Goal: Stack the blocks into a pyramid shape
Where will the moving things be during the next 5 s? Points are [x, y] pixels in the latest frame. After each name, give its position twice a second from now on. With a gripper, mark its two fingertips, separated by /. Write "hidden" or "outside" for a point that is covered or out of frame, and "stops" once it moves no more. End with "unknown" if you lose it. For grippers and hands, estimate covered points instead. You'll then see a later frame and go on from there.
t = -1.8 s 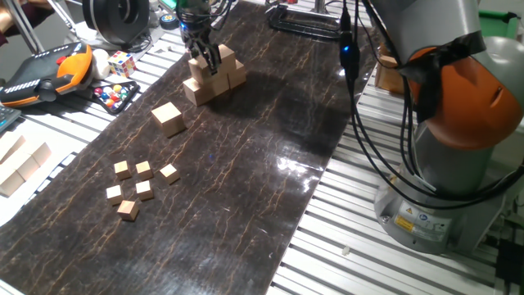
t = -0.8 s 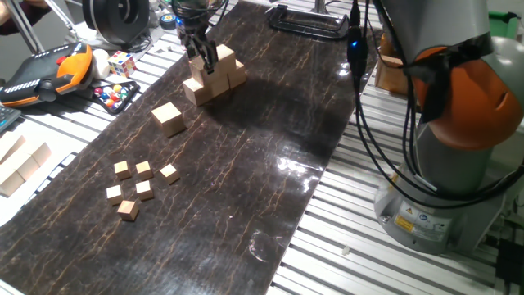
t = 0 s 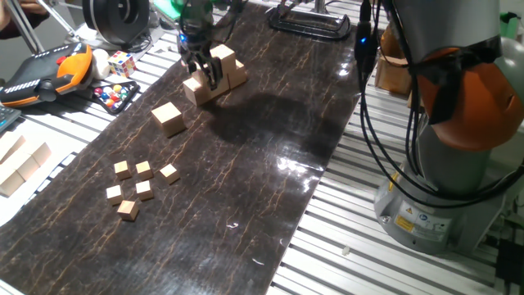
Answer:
gripper: [193, 71]/[212, 88] [192, 86]/[210, 100] [192, 90]/[211, 99] [197, 95]/[208, 98] [202, 96]/[202, 96] [200, 97]/[200, 97] [187, 98]/[187, 98] [177, 99]/[185, 98] [166, 103]/[190, 95] [158, 108]/[188, 95] [156, 115]/[183, 100]

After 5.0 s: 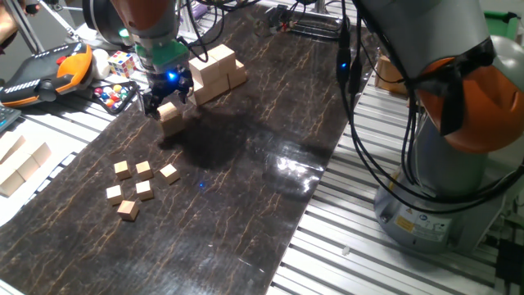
large wooden cube: [169, 120] [169, 120] [169, 120] [169, 120] [169, 120] [169, 119] [170, 118] [175, 102] [183, 82] [194, 71] [202, 63]
gripper: [156, 115]/[183, 100] [153, 118]/[176, 101] [151, 116]/[176, 100] [150, 117]/[177, 102] [150, 120]/[177, 105] [151, 124]/[179, 109] [156, 122]/[175, 110] [161, 106]/[181, 94] [172, 84]/[192, 73] [183, 69]/[203, 58] [189, 68]/[208, 57]

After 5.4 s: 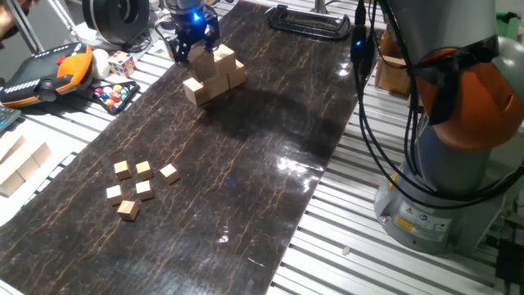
large wooden cube: [202, 62] [205, 55] [208, 48] [212, 45] [213, 44] [212, 45] stops
gripper: [189, 68]/[208, 57] [189, 68]/[208, 57] [195, 52]/[213, 42] [203, 47]/[220, 37] [202, 47]/[220, 37] [202, 48]/[219, 38] stops

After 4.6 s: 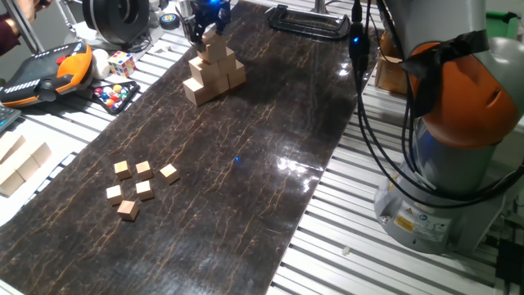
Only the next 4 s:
gripper: [201, 50]/[218, 41] [200, 50]/[218, 41] [199, 49]/[219, 39] [195, 38]/[220, 25] [195, 35]/[215, 24] [198, 46]/[207, 41] [203, 56]/[204, 56] [207, 59]/[207, 59] [208, 60]/[208, 60]

